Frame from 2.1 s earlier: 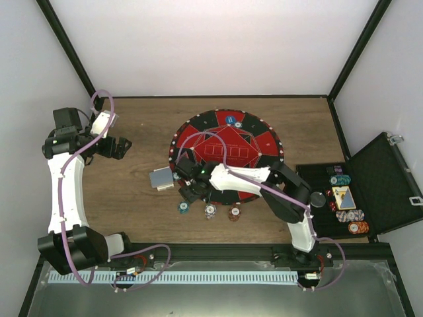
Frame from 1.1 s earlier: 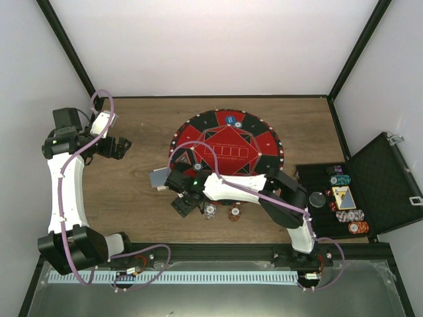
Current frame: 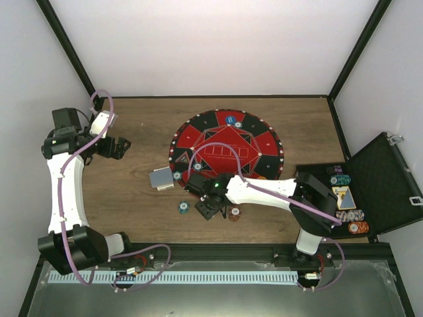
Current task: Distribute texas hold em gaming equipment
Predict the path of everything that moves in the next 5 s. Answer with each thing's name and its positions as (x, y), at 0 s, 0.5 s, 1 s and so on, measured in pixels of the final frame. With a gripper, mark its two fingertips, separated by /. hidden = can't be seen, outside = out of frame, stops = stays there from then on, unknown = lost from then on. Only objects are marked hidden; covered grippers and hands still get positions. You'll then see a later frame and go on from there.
robot's right gripper: (204, 212)/(214, 203) (207, 214)/(216, 206) (208, 213)/(215, 206) (203, 203)/(210, 196) (189, 179)/(197, 173) (190, 180)/(198, 175) (191, 180)/(203, 173) (201, 205)/(217, 192) (202, 214)/(214, 203) stops

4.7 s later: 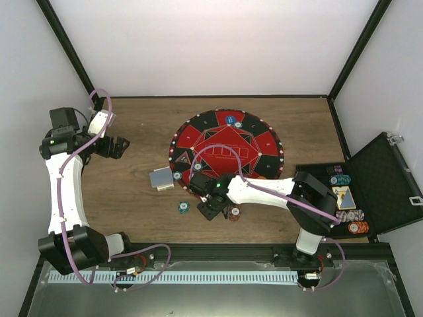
purple and white poker chip: hidden hidden hidden hidden (198, 209) (199, 229) stops

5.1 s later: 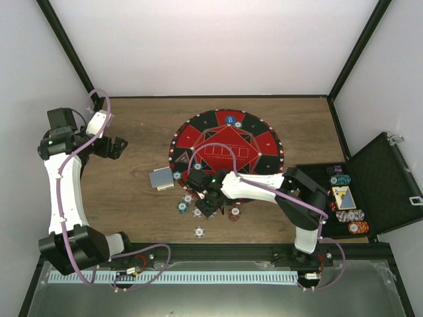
robot's right gripper: (203, 211)/(213, 203) (204, 211)/(213, 203) (205, 211)/(212, 204) (201, 201)/(209, 194) (212, 128)/(221, 125) (219, 131)/(228, 129) (219, 129)/(228, 127) (217, 127)/(232, 123) (201, 195)/(216, 182) (203, 214)/(217, 200) (207, 217)/(216, 207)

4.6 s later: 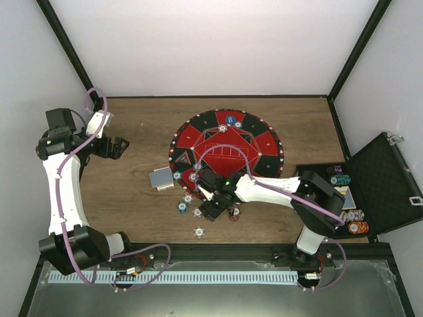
robot's right gripper: (205, 216)/(217, 203) (208, 216)/(216, 208) (208, 214)/(215, 207) (217, 190)/(225, 185) (244, 169)/(253, 168) (247, 174)/(256, 172) (246, 172)/(262, 170) (221, 179)/(242, 172) (225, 208)/(246, 200) (225, 214)/(243, 206) (226, 214)/(241, 208)

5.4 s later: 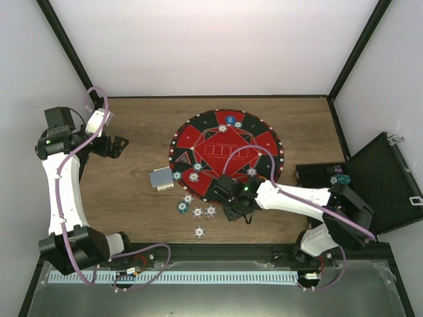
robot's right gripper: (228, 213)/(239, 209) (228, 213)/(238, 209) (223, 201)/(233, 197) (206, 165)/(215, 161) (195, 153)/(203, 149) (194, 154)/(203, 150) (194, 146)/(209, 139) (218, 191)/(239, 181) (223, 210)/(243, 201) (223, 213)/(242, 205) (226, 215)/(240, 209)

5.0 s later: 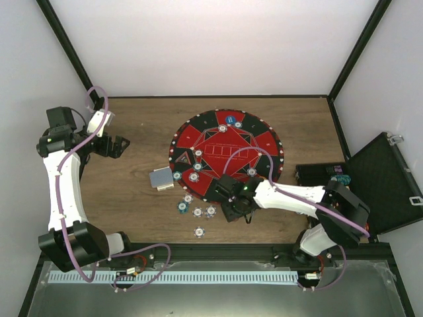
robot's right gripper: (227, 215)/(240, 209) (228, 215)/(238, 210) (229, 215)/(238, 211) (227, 211)/(237, 206) (227, 179)/(237, 176) (243, 128)/(252, 127) (243, 127)/(251, 126) (242, 126)/(252, 125) (241, 120)/(259, 119) (224, 194)/(245, 187) (225, 220)/(245, 213)

